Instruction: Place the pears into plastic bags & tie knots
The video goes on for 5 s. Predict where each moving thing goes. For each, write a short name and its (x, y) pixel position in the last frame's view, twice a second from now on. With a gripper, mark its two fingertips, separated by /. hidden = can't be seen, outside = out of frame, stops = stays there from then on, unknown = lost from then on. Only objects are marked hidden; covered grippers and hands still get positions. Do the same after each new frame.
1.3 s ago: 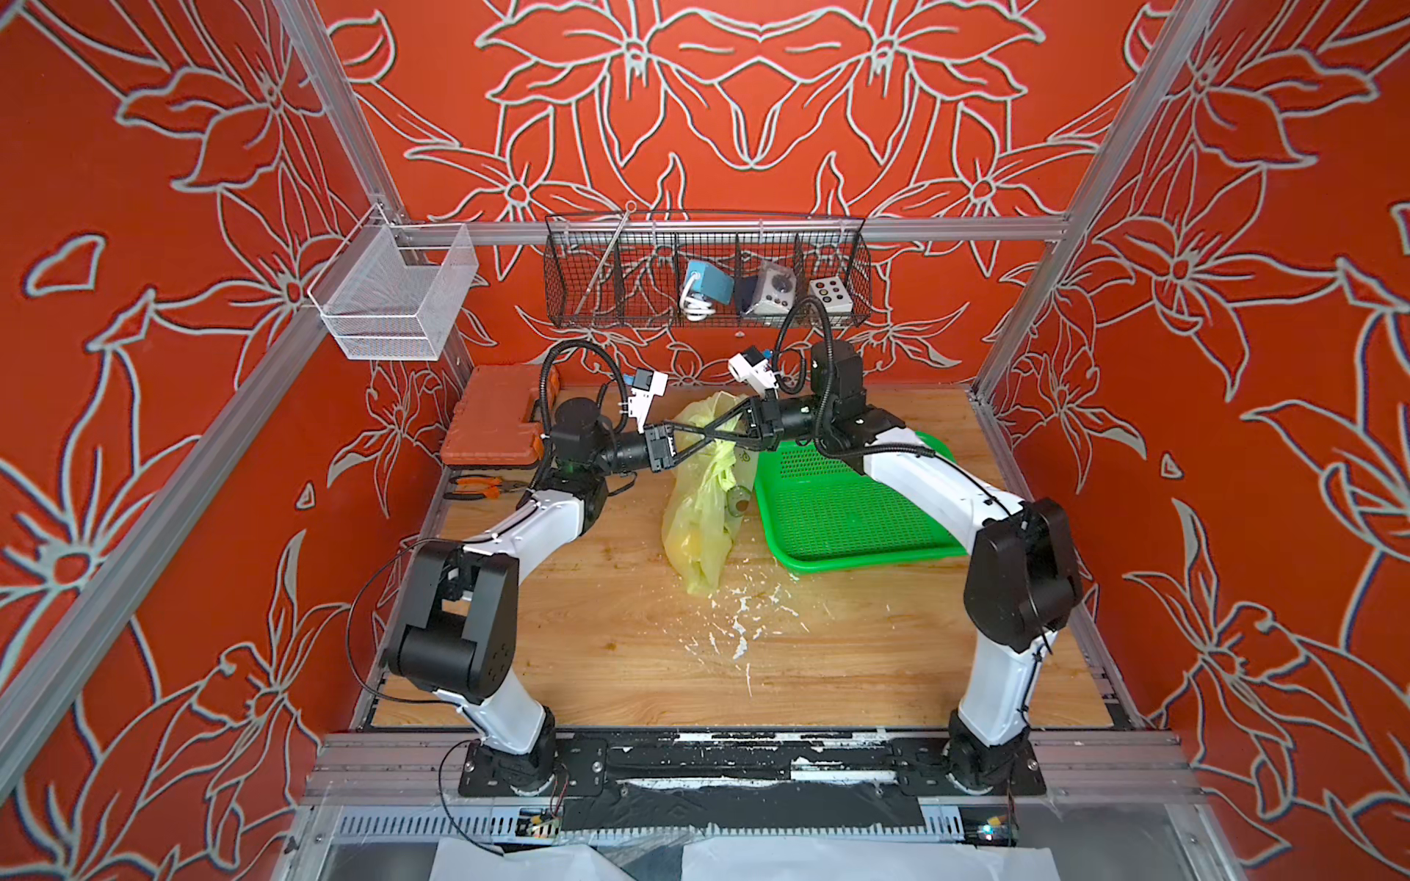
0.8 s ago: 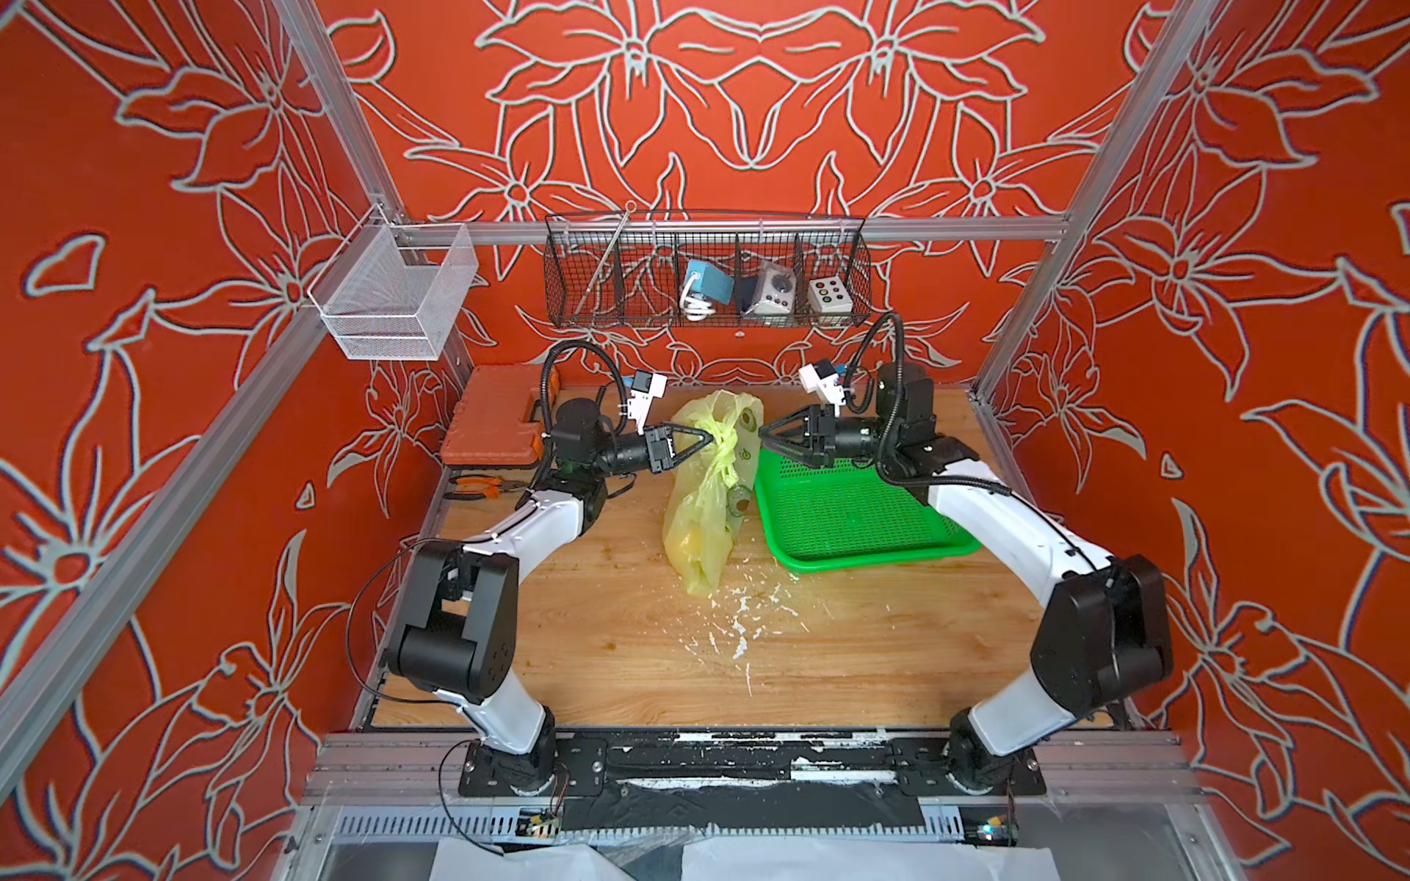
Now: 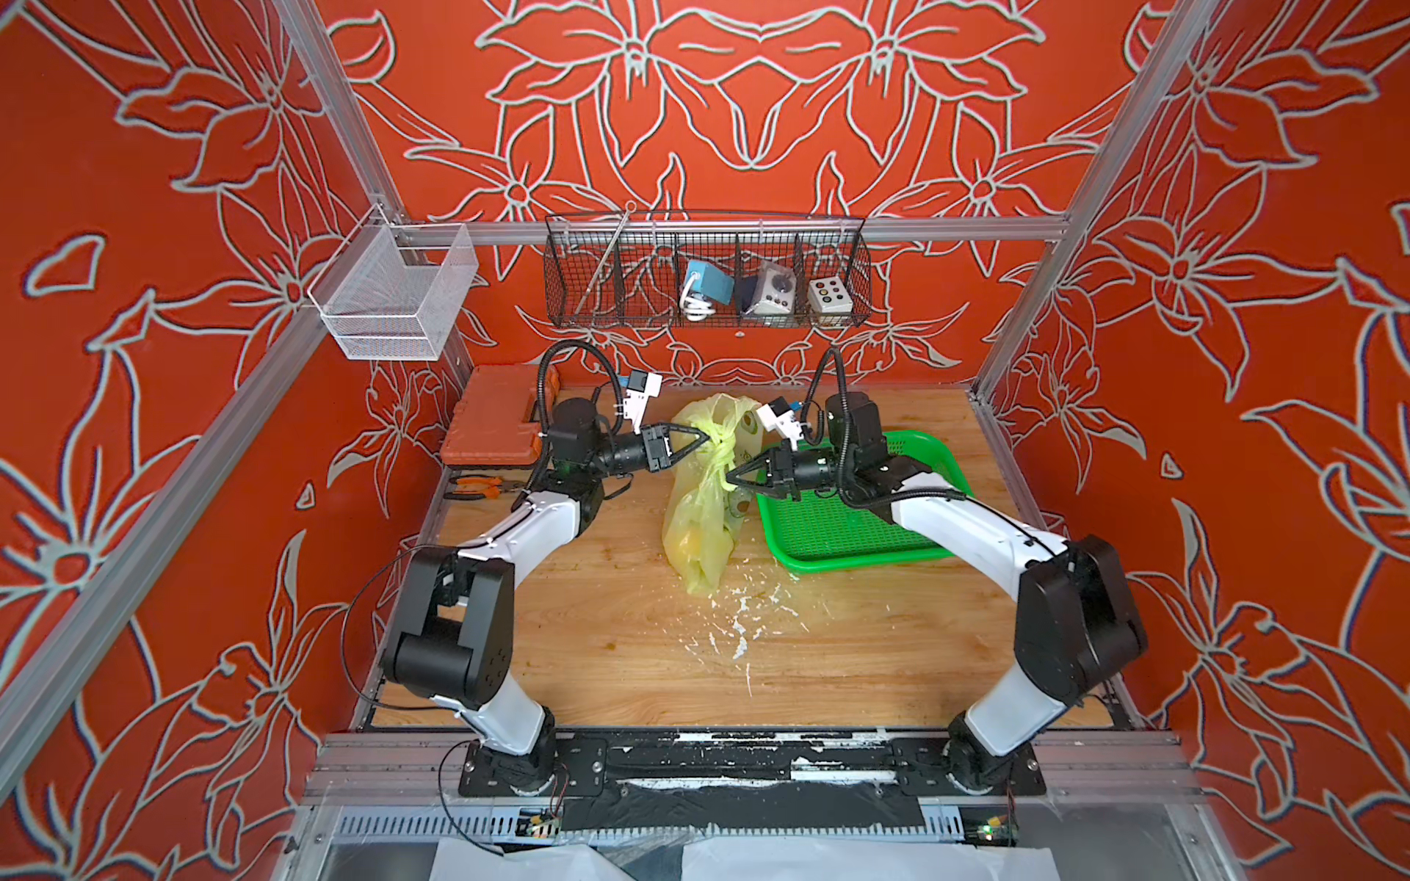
robot's left gripper: (706, 434)/(707, 434) (656, 445)/(657, 445) (609, 465)/(610, 464) (673, 431)/(688, 429) (692, 431)/(706, 428) (653, 453)/(654, 452) (559, 433)/(601, 417) (541, 551)/(595, 546) (552, 525)/(604, 525) (553, 524)/(606, 525) (568, 522)/(619, 531)
robot's right gripper: (729, 477)/(729, 478) (786, 452)/(786, 453) (840, 446)/(840, 447) (807, 451)/(808, 452) (803, 451)/(804, 451) (828, 442)/(829, 443) (886, 416)/(931, 443) (917, 516)/(975, 521) (909, 509)/(965, 513) (898, 506)/(952, 505) (895, 509)/(948, 506)

